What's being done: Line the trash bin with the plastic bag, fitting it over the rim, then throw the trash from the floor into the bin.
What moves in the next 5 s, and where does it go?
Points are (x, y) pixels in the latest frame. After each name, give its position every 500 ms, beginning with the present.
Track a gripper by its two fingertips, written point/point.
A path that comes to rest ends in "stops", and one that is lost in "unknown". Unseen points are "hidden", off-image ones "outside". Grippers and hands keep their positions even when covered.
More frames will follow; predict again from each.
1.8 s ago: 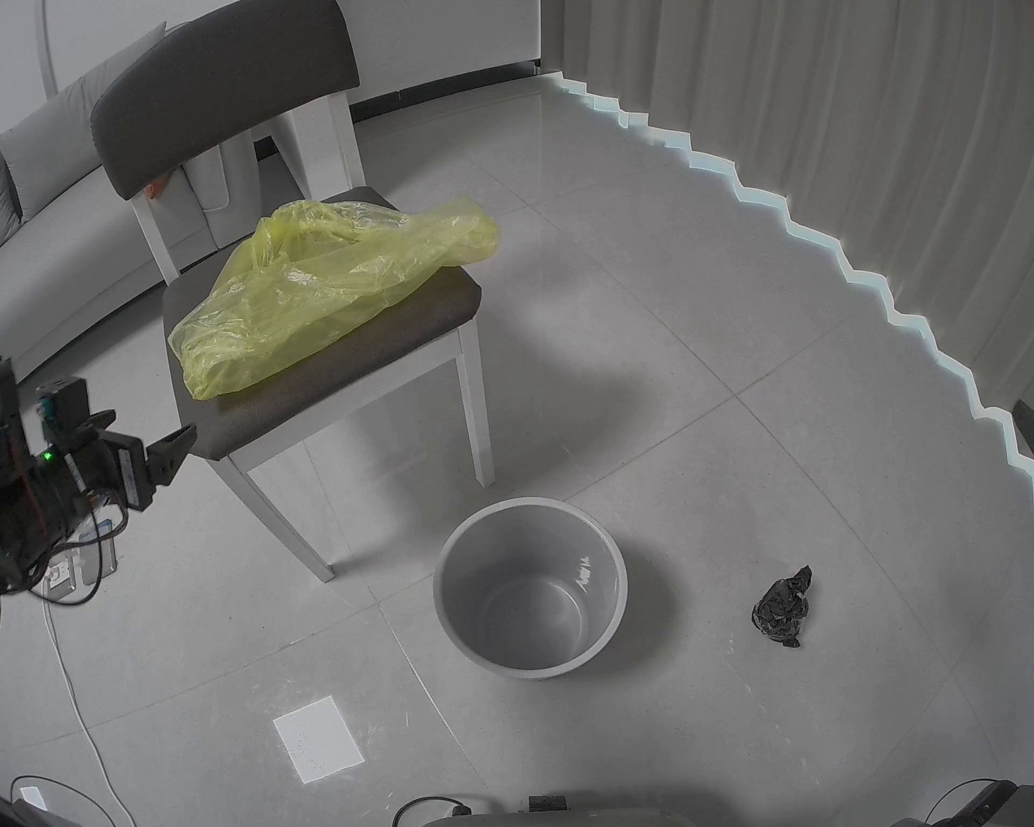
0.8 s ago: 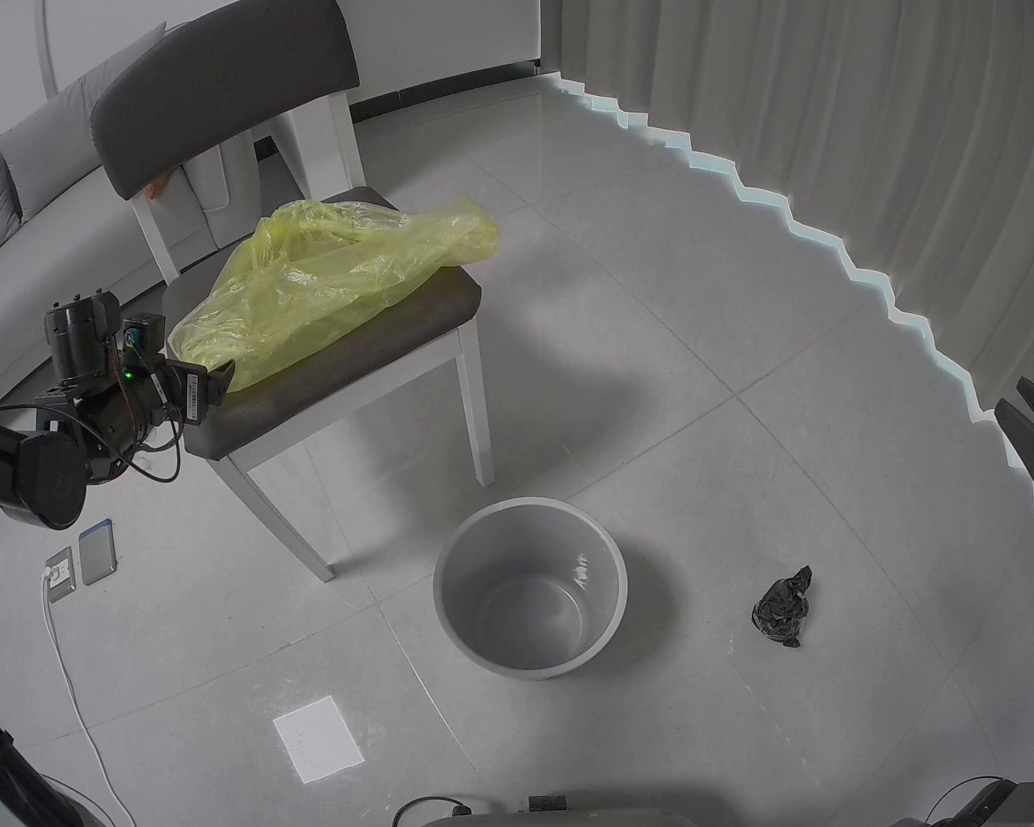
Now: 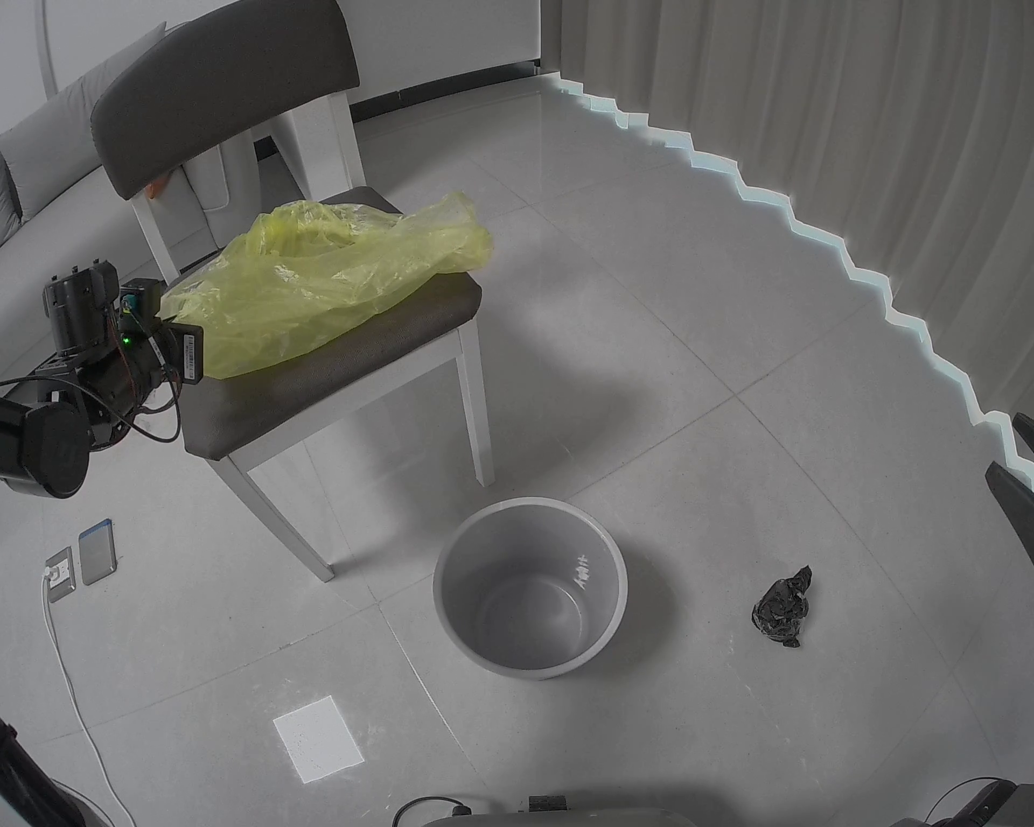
yellow plastic bag: (317, 283) (359, 279) (441, 374) (546, 402) (605, 391) (632, 407) (616, 410) (599, 392) (587, 377) (575, 361) (565, 350)
robot's left gripper: (188, 324)/(192, 325) (257, 275)/(262, 277) (431, 260)/(437, 267) (496, 327)/(501, 336) (561, 334)/(567, 344) (568, 323)/(573, 331) (561, 287)/(567, 295) (538, 257)/(543, 264) (515, 246)/(520, 253) (504, 230)/(509, 236) (495, 224)/(500, 231)
robot's right gripper: (995, 465)/(1017, 420) (966, 440)/(997, 400) (870, 390)/(915, 362) (799, 372)/(849, 351) (763, 326)/(815, 319) (787, 293)/(835, 289) (788, 340)/(837, 333) (798, 393)/(846, 377) (827, 405)/(871, 381) (809, 355)/(855, 341) (773, 353)/(821, 341)

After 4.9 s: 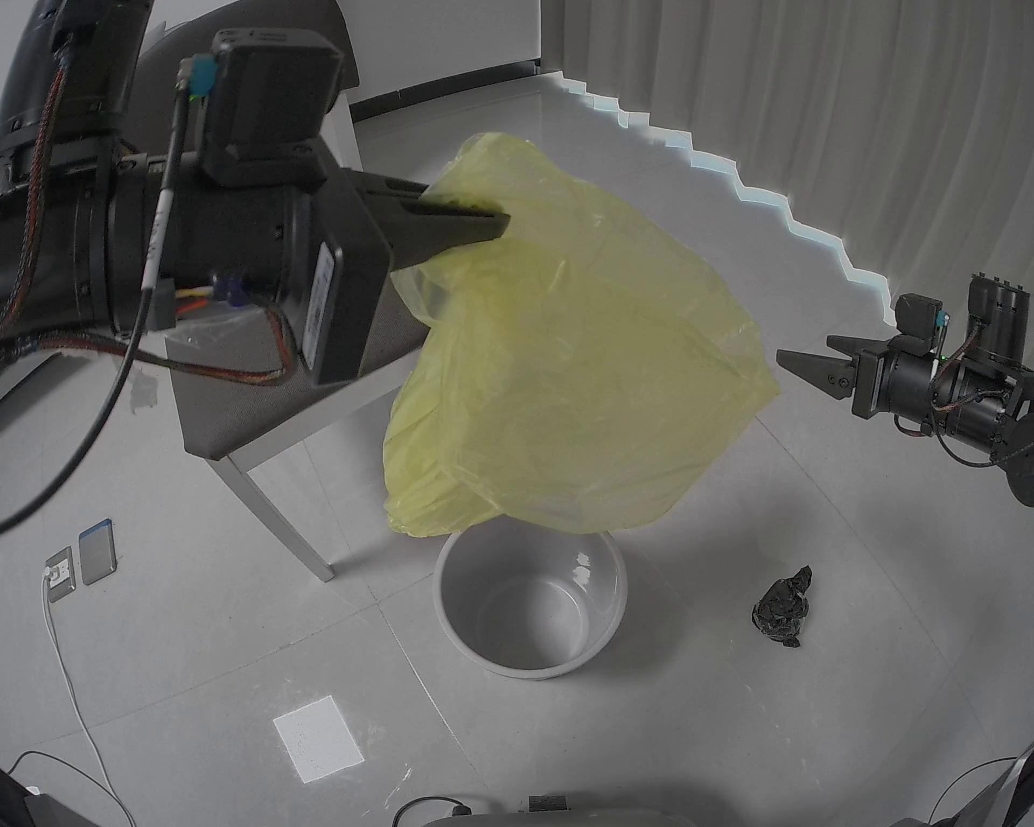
yellow plastic bag: (565, 349) (561, 354) (562, 359) (557, 371) (551, 384) (555, 382) (565, 416) (583, 504) (576, 551) (553, 569) (530, 588)
robot's left gripper: (496, 225)/(501, 231) (500, 233)/(506, 239) (511, 243)/(516, 249) (516, 239)/(521, 246) (532, 212)/(538, 218) (529, 193)/(535, 199) (518, 208)/(525, 211) (468, 397)/(473, 397) (426, 547)/(431, 547) (402, 535)/(407, 535) (416, 557)/(419, 558)
robot's right gripper: (780, 354)/(827, 343) (747, 355)/(794, 342) (736, 357)/(783, 345) (718, 384)/(766, 369) (702, 476)/(745, 461) (696, 510)/(723, 499) (722, 494)/(724, 493) (723, 512)/(726, 511) (709, 549)/(711, 548) (655, 533)/(658, 531) (650, 563)/(652, 562)

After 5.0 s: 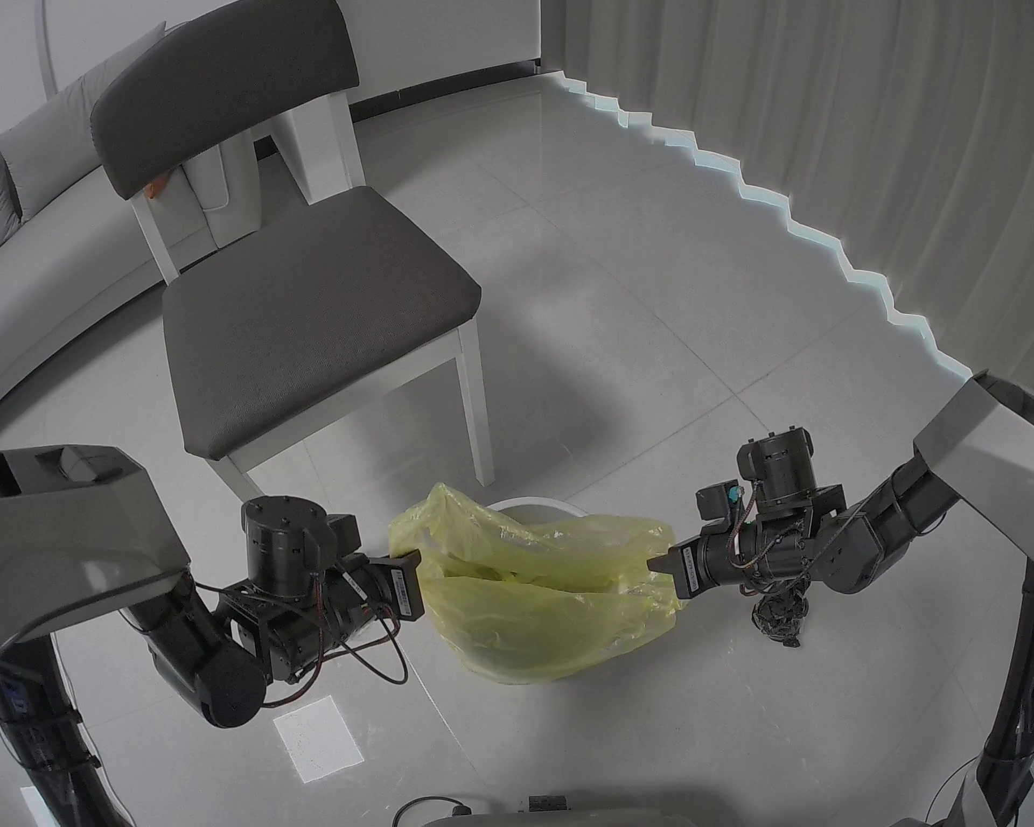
robot's left gripper: (416, 557)/(419, 558) (401, 583)/(405, 583) (402, 587)/(409, 588) (366, 580)/(437, 587) (356, 567)/(429, 574) (350, 562)/(423, 569) stops
robot's right gripper: (650, 563)/(652, 562) (635, 581)/(638, 579) (629, 577)/(687, 546) (578, 568)/(631, 510) (561, 584)/(604, 520) (579, 527)/(581, 524) (578, 473)/(580, 470) (572, 474)/(574, 471) (539, 486)/(587, 443) (605, 499)/(660, 458) (634, 536)/(688, 493)

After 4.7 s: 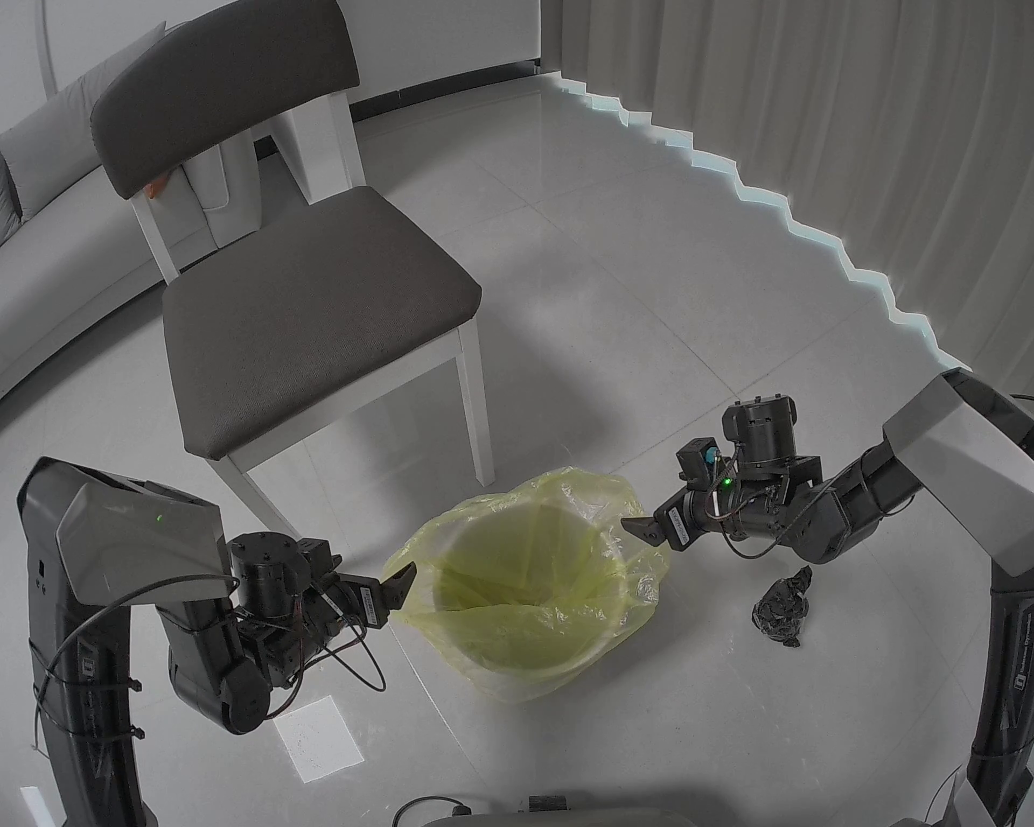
yellow plastic bag: (528, 583) (528, 583) (522, 595) (520, 600) (519, 601) (519, 601) (515, 601) (521, 595) (522, 593) stops
robot's left gripper: (343, 562)/(414, 571) (357, 552)/(422, 559) (354, 557)/(417, 562) (351, 564)/(413, 570) (329, 546)/(393, 551) (312, 541)/(377, 548) (298, 544)/(363, 551) (309, 559)/(375, 567) (318, 562)/(384, 571) stops
robot's right gripper: (625, 519)/(681, 477) (637, 544)/(689, 501) (630, 566)/(679, 526) (633, 572)/(682, 532) (640, 520)/(693, 474) (551, 544)/(606, 489) (526, 603)/(574, 546) (506, 663)/(550, 595) (515, 598)/(564, 537) (518, 555)/(569, 502) (511, 516)/(566, 465)

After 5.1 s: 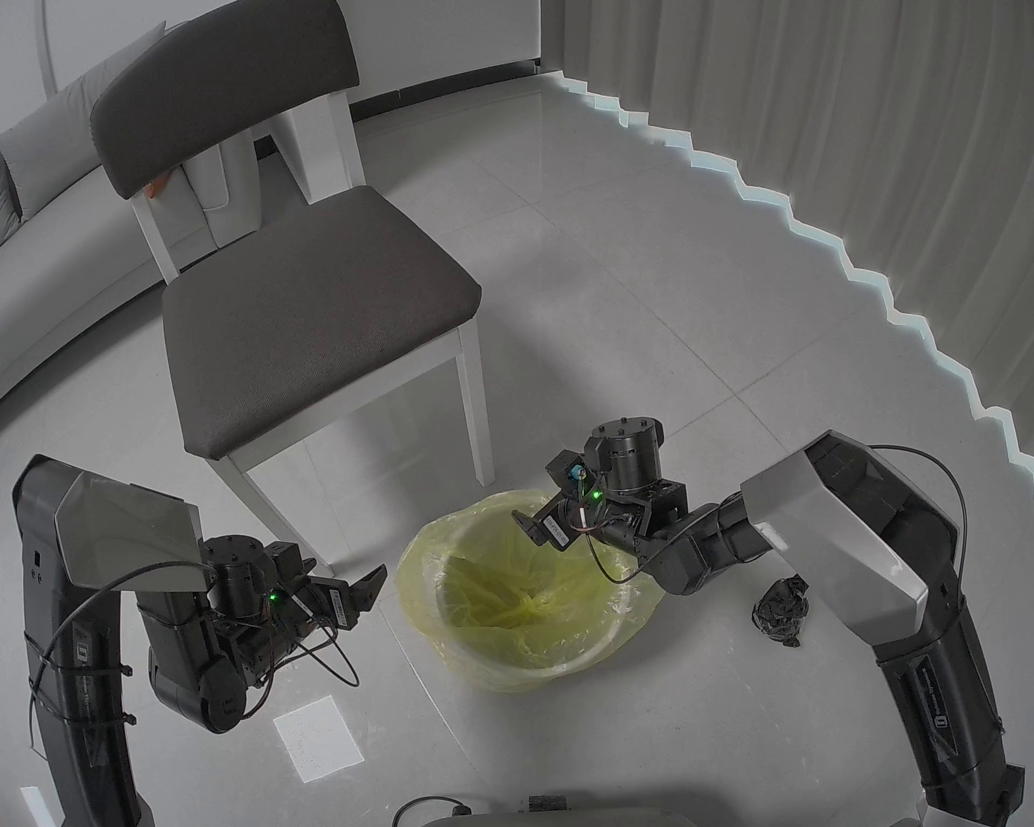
robot's left gripper: (318, 564)/(385, 574) (318, 563)/(385, 572) (313, 568)/(379, 576) (316, 568)/(383, 575) (315, 570)/(382, 577) (315, 572)/(382, 579) (316, 573)/(382, 580) (314, 571)/(381, 578) (321, 562)/(388, 568) (355, 517)/(422, 523) (386, 504)/(449, 509)
robot's right gripper: (517, 510)/(572, 460) (530, 463)/(589, 418) (517, 465)/(577, 420) (568, 516)/(623, 466) (571, 507)/(625, 460) (588, 472)/(645, 427) (555, 514)/(610, 464) (570, 512)/(624, 465) (578, 471)/(635, 425) (617, 499)/(673, 452) (646, 511)/(701, 466)

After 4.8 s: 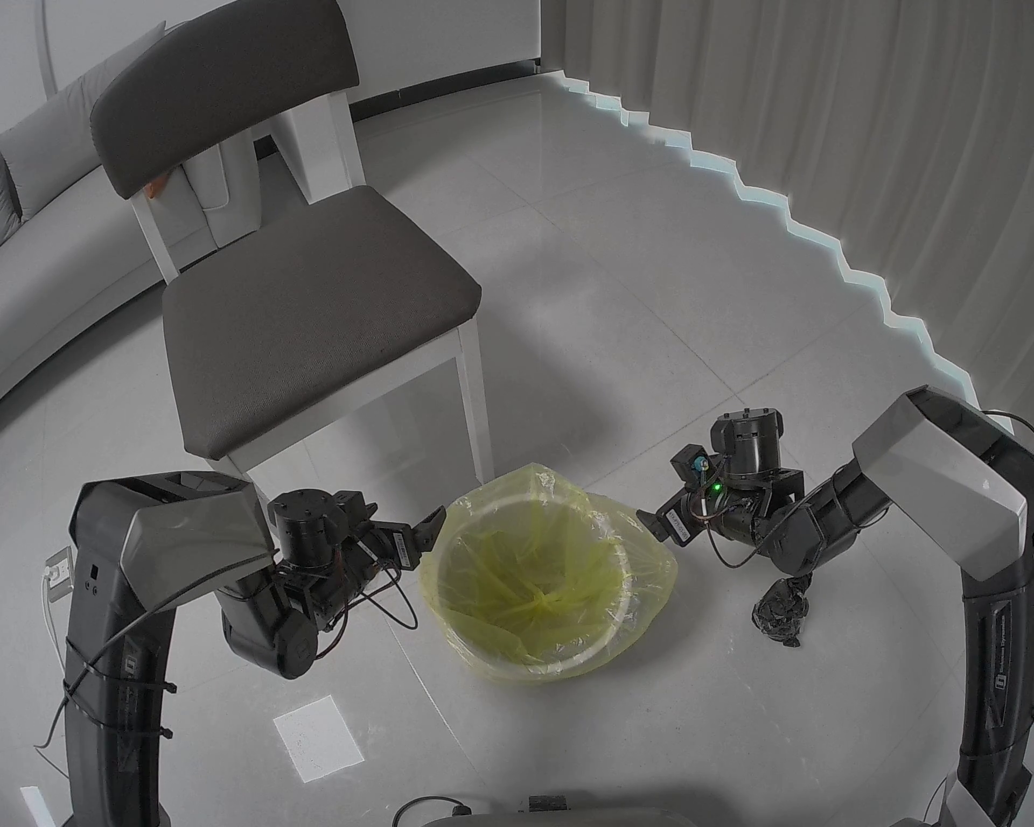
crumpled black trash: (782, 609) (782, 609) (782, 609) (782, 609) (782, 609) (782, 609) (782, 609) (784, 608) (776, 592) (764, 553) (724, 518)
robot's left gripper: (378, 509)/(443, 515) (390, 511)/(449, 514) (394, 528)/(452, 532) (382, 518)/(440, 520) (365, 507)/(424, 507) (363, 510)/(422, 511) (366, 509)/(425, 511) (371, 506)/(431, 508) (376, 503)/(437, 506) (372, 496)/(434, 498) (355, 483)/(420, 486)
robot's right gripper: (641, 510)/(697, 464) (641, 525)/(695, 480) (629, 546)/(680, 503) (637, 546)/(689, 504) (751, 551)/(801, 512) (770, 581)/(817, 544) (772, 587)/(817, 549) (794, 569)/(796, 568) (801, 558)/(803, 556) (808, 519)/(810, 517) (750, 454)/(753, 451)

